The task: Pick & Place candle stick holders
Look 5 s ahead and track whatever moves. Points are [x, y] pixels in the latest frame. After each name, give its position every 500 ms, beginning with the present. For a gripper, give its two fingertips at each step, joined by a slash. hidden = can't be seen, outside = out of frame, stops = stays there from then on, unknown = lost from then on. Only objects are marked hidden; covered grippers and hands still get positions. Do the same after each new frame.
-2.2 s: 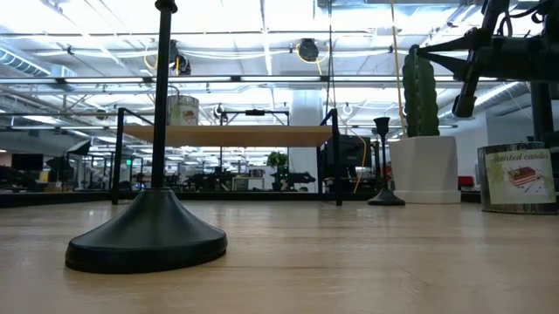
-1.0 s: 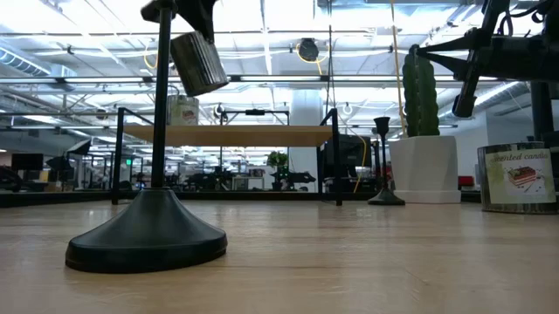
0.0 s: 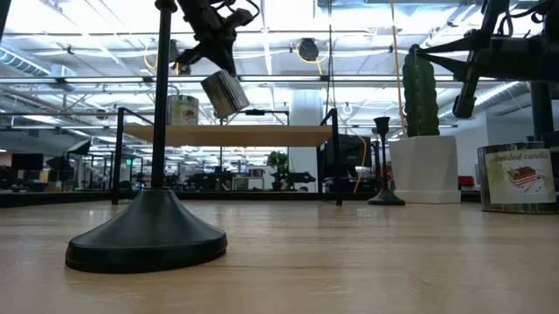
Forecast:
silver candle tin: [225, 94] [225, 99] [223, 106] [221, 111] stops
robot's left gripper: [234, 76]/[234, 76] [235, 85]/[235, 85] [233, 93]/[233, 93] [232, 100]/[232, 100] [231, 101]/[231, 101] [230, 101]/[231, 101] [231, 101]/[232, 101] [230, 101]/[231, 101] [230, 101]/[232, 101] [226, 102]/[234, 100] [227, 90]/[234, 89]

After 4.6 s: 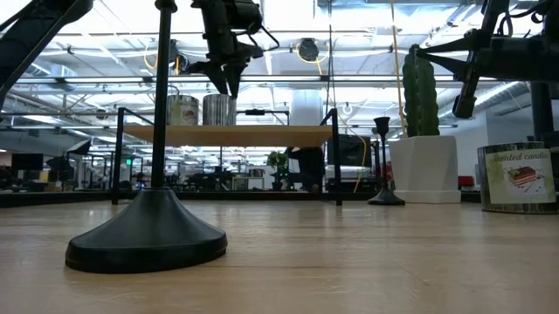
robot's left gripper: [227, 100]/[234, 98] [226, 90]/[233, 89] [221, 54]/[227, 50] [215, 6]/outside outside outside [179, 4]/outside [151, 4]/outside [144, 18]/[136, 2] stops
robot's right gripper: [418, 77]/[418, 78] [418, 77]/[418, 78] [419, 73]/[418, 74] [419, 73]/[418, 74] [421, 64]/[421, 65] [424, 41]/[424, 42] [419, 38]/[419, 39] [417, 54]/[418, 55] [487, 90]/[487, 90] [521, 113]/[522, 113] [529, 139]/[546, 138]

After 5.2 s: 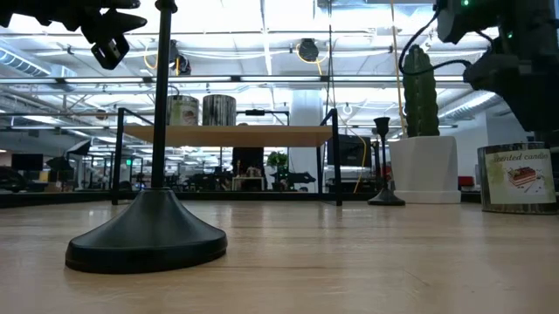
scented candle tin with cake label: [519, 178] [519, 178] [519, 178] [511, 178] [490, 178] [479, 178] [458, 157] [434, 131] [410, 106] [365, 89] [320, 73]
robot's left gripper: [145, 21]/[137, 5] [145, 22]/[137, 6] [145, 22]/[137, 6] [145, 22]/[137, 6] [145, 23]/[137, 7] [143, 21]/[135, 5] [144, 19]/[136, 2] [144, 20]/[137, 2] [153, 32]/[149, 16] [172, 9]/outside [202, 36]/[194, 23]
robot's right gripper: [524, 147]/[547, 147] [521, 172]/[543, 171] [513, 172]/[533, 172] [489, 176]/[508, 177] [485, 178]/[503, 178] [487, 180]/[488, 180] [480, 173]/[480, 173] [449, 144]/[449, 144] [413, 115]/[413, 115] [338, 86]/[338, 86] [304, 79]/[304, 79]

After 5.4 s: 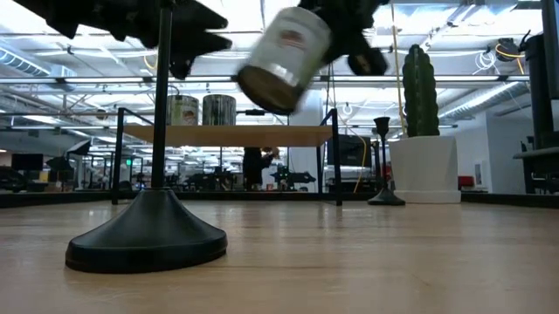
scented candle tin with cake label: [285, 60] [290, 69] [291, 71] [291, 72] [281, 60] [284, 56] [278, 45] [273, 42] [273, 44] [269, 42] [267, 38]
robot's left gripper: [229, 43]/[222, 25] [240, 59]/[232, 22] [239, 63]/[235, 20] [240, 58]/[230, 1] [243, 57]/[234, 1] [271, 67]/[265, 13] [278, 69]/[275, 8] [294, 75]/[292, 11] [291, 79]/[293, 15] [291, 79]/[294, 16] [289, 77]/[291, 20]
robot's right gripper: [298, 85]/[298, 85] [302, 92]/[302, 92] [304, 93]/[304, 93] [304, 93]/[304, 93] [296, 85]/[296, 85] [297, 82]/[297, 82] [289, 72]/[289, 72] [288, 70]/[288, 70] [288, 70]/[288, 70] [284, 66]/[284, 66] [280, 61]/[281, 63]

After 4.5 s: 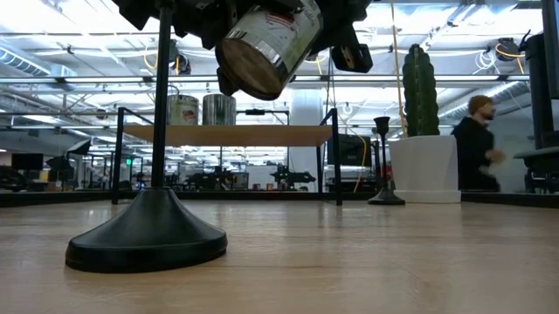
scented candle tin with cake label: [269, 42] [267, 38] [250, 65] [240, 65] [233, 49] [223, 47] [208, 67] [197, 85] [201, 96] [196, 100] [197, 105]
robot's left gripper: [291, 79]/[294, 16] [289, 77]/[291, 20] [268, 106]/[273, 58] [261, 102]/[270, 57] [244, 67]/[259, 31] [233, 67]/[257, 47] [201, 72]/[232, 63] [185, 95]/[217, 89] [190, 102]/[223, 97] [186, 105]/[219, 103] [186, 109]/[220, 107]
robot's right gripper: [284, 66]/[284, 66] [280, 61]/[281, 63] [278, 49]/[284, 63] [323, 70]/[328, 81] [359, 67]/[361, 74] [404, 73]/[404, 74] [425, 82]/[425, 82] [410, 80]/[410, 80] [409, 75]/[409, 76] stops

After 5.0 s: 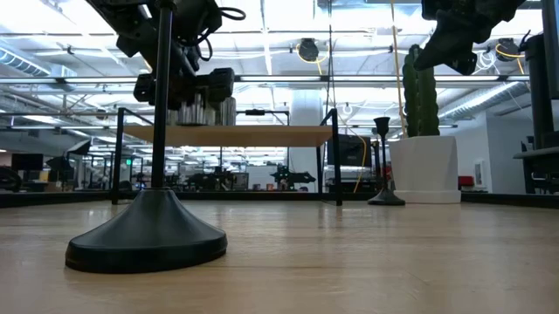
robot's left gripper: [186, 109]/[220, 107] [186, 105]/[220, 104] [187, 90]/[219, 93] [181, 86]/[214, 91] [182, 75]/[214, 82] [178, 38]/[212, 43] [181, 21]/[209, 15] [186, 50]/[205, 46] [182, 81]/[200, 78] [175, 95]/[193, 95] [176, 99]/[194, 98]

